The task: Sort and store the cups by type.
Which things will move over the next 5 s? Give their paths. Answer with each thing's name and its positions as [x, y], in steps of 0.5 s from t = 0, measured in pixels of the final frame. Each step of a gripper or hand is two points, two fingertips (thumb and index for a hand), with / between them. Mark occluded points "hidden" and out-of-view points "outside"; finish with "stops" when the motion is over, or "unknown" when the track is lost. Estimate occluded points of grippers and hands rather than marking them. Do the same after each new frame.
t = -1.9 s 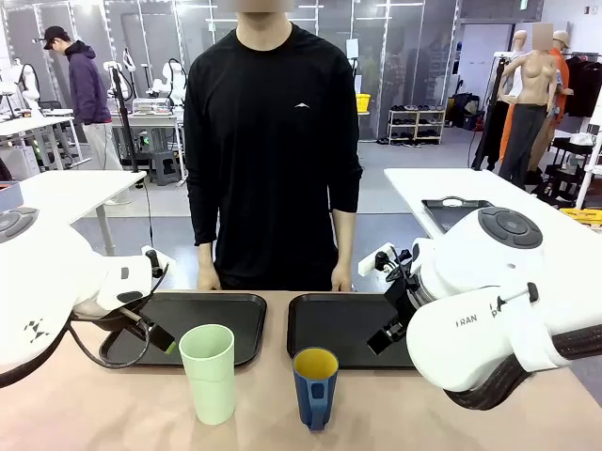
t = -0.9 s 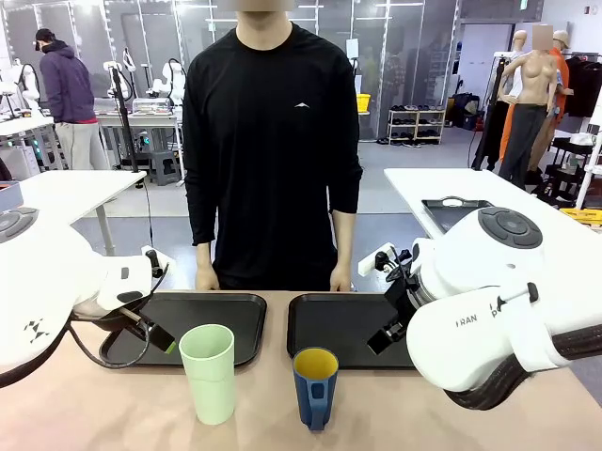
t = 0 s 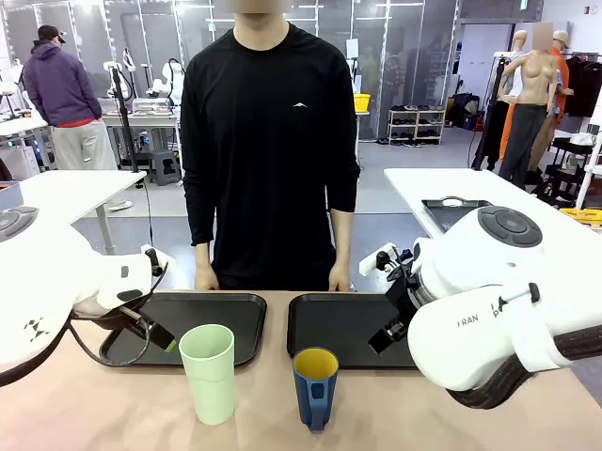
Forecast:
hand on the left: [216, 293]/[208, 303] [217, 293]/[208, 303] [219, 293]/[209, 303] [219, 293]/[209, 303] [218, 293]/[208, 303] [217, 293]/[208, 303] [220, 291]/[210, 302] [226, 249]/[210, 269] [228, 217]/[207, 249] [227, 239]/[206, 276] [230, 247]/[207, 286]
hand on the right: [330, 292]/[338, 302] [331, 292]/[338, 302] [331, 292]/[339, 302] [331, 292]/[338, 302] [330, 292]/[337, 302] [329, 292]/[337, 302] [330, 292]/[337, 301] [331, 290]/[339, 298] [329, 288]/[335, 295] [320, 286]/[323, 292] [323, 287]/[327, 294]
robot's left gripper: [169, 345]/[140, 325] [155, 314]/[117, 303] [158, 300]/[114, 292] [156, 300]/[113, 293] [133, 300]/[91, 295] [110, 302]/[75, 296] [116, 296]/[83, 289] stops
robot's right gripper: [409, 323]/[376, 347] [423, 299]/[379, 315] [429, 286]/[379, 297] [429, 286]/[379, 297] [449, 291]/[400, 296] [466, 285]/[424, 290] [463, 280]/[425, 287] stops

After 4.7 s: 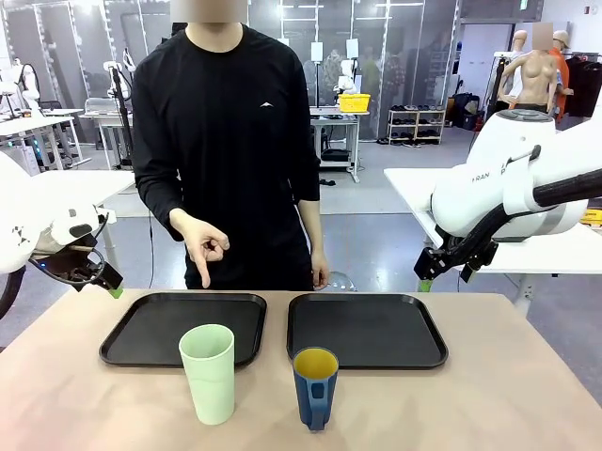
hand on the left: [227, 247]/[206, 287] [232, 247]/[208, 286] [237, 247]/[211, 286] stops
hand on the right: [316, 285]/[319, 290] [327, 288]/[332, 296] [338, 292]/[345, 302] stops
robot's left gripper: [118, 295]/[85, 288] [118, 295]/[85, 288] [118, 295]/[85, 288] [111, 308]/[84, 294] [73, 323]/[75, 289] [67, 335]/[84, 299] [68, 336]/[84, 301] [108, 373]/[128, 336] [131, 384]/[152, 343] [129, 373]/[157, 334] [133, 371]/[159, 334]

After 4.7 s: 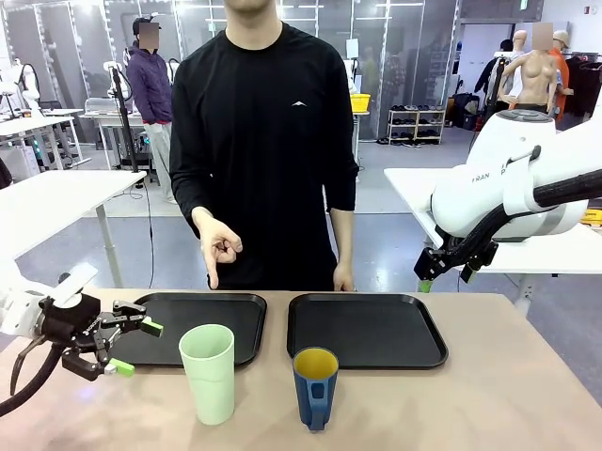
robot's left gripper: [134, 370]/[160, 332] [133, 372]/[159, 334] [140, 377]/[166, 340] [156, 379]/[182, 344] [173, 380]/[200, 346] [180, 388]/[207, 353] [193, 388]/[218, 354] [202, 395]/[227, 361] [205, 395]/[231, 360] [216, 387]/[236, 360] [221, 385]/[237, 363]

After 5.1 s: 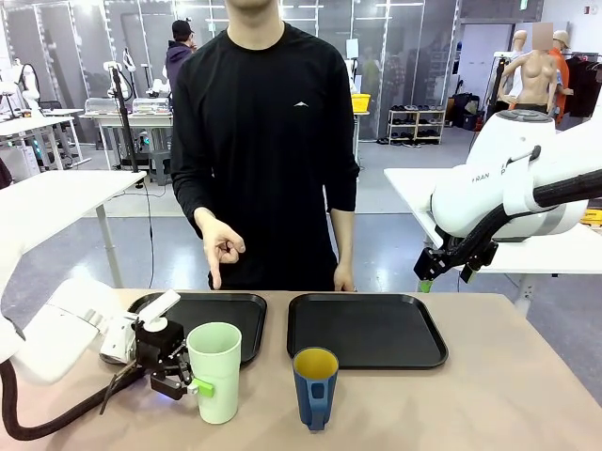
light green cup: [215, 372] [198, 361] [181, 350] [164, 338] [164, 338] [164, 338] [164, 338] [164, 338] [195, 309] [226, 279] [272, 268]
hand on the left: [243, 250]/[216, 288] [232, 264]/[213, 294] [222, 279]/[209, 300] [212, 293]/[205, 306] [206, 292]/[199, 305] [201, 291]/[194, 304] [197, 291]/[190, 304] [201, 292]/[195, 306] [206, 291]/[200, 305] [212, 290]/[205, 304] [215, 290]/[207, 304]
hand on the right: [336, 292]/[343, 301] [333, 293]/[341, 302] [331, 293]/[338, 303] [328, 293]/[336, 304] [317, 276]/[329, 295] [305, 260]/[322, 286] [295, 246]/[315, 279] [293, 248]/[312, 281] [295, 248]/[313, 282] stops
robot's left gripper: [215, 390]/[238, 359] [192, 379]/[217, 349] [162, 354]/[188, 323] [162, 356]/[188, 325] [162, 356]/[188, 325] [162, 356]/[188, 325] [162, 356]/[188, 325] [162, 356]/[188, 325] [175, 342]/[197, 313] [232, 289]/[243, 266] [279, 274]/[287, 253]

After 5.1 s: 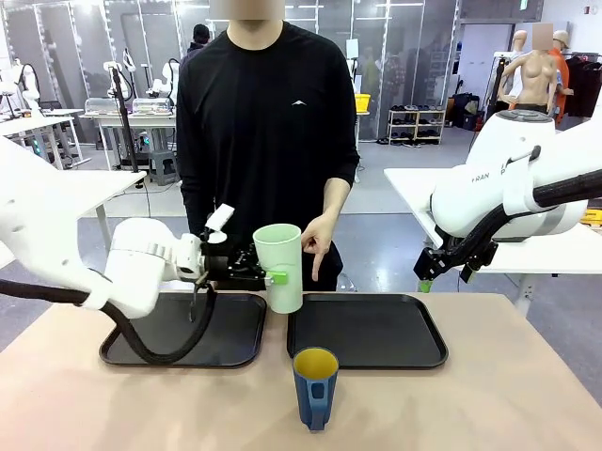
light green cup: [280, 268] [279, 267] [294, 275] [314, 281] [328, 287] [332, 295] [335, 302] stops
hand on the right: [299, 246]/[315, 280] [299, 245]/[315, 279] [298, 245]/[314, 279] [298, 246]/[314, 280] [297, 246]/[313, 280] [297, 247]/[313, 281] [298, 248]/[313, 281] [300, 248]/[311, 278] [317, 263]/[322, 285] [338, 288]/[344, 299] [339, 289]/[344, 300]
robot's left gripper: [286, 276]/[294, 256] [284, 275]/[292, 255] [298, 284]/[301, 263] [326, 285]/[324, 264] [339, 294]/[334, 274] [341, 300]/[336, 281] [345, 308]/[339, 289] [344, 312]/[339, 290] [343, 317]/[338, 295] [340, 315]/[334, 293] [327, 317]/[322, 293]

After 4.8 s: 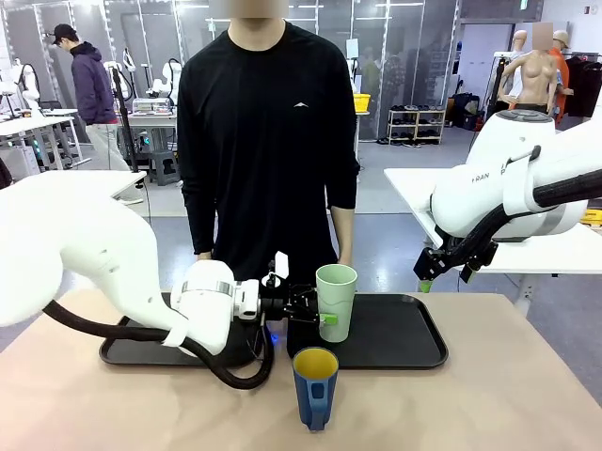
hand on the left: outside outside outside outside outside outside [214, 292]/[206, 305] [206, 289]/[198, 302] [196, 287]/[188, 300] [200, 288]/[192, 301] [212, 289]/[204, 302]
hand on the right: [339, 289]/[344, 300] [339, 289]/[344, 300] [339, 289]/[344, 300] [339, 289]/[344, 300] [339, 289]/[344, 300] [315, 186]/[324, 176] [309, 71]/[318, 52] [301, 126]/[319, 140] [282, 234]/[312, 277] [281, 235]/[308, 281] [281, 238]/[305, 286]
robot's left gripper: [334, 316]/[328, 293] [315, 318]/[310, 294] [305, 316]/[299, 293] [306, 317]/[300, 293] [304, 316]/[299, 292] [251, 329]/[251, 299] [162, 352]/[164, 317] [85, 372]/[89, 337] [72, 371]/[80, 335] stops

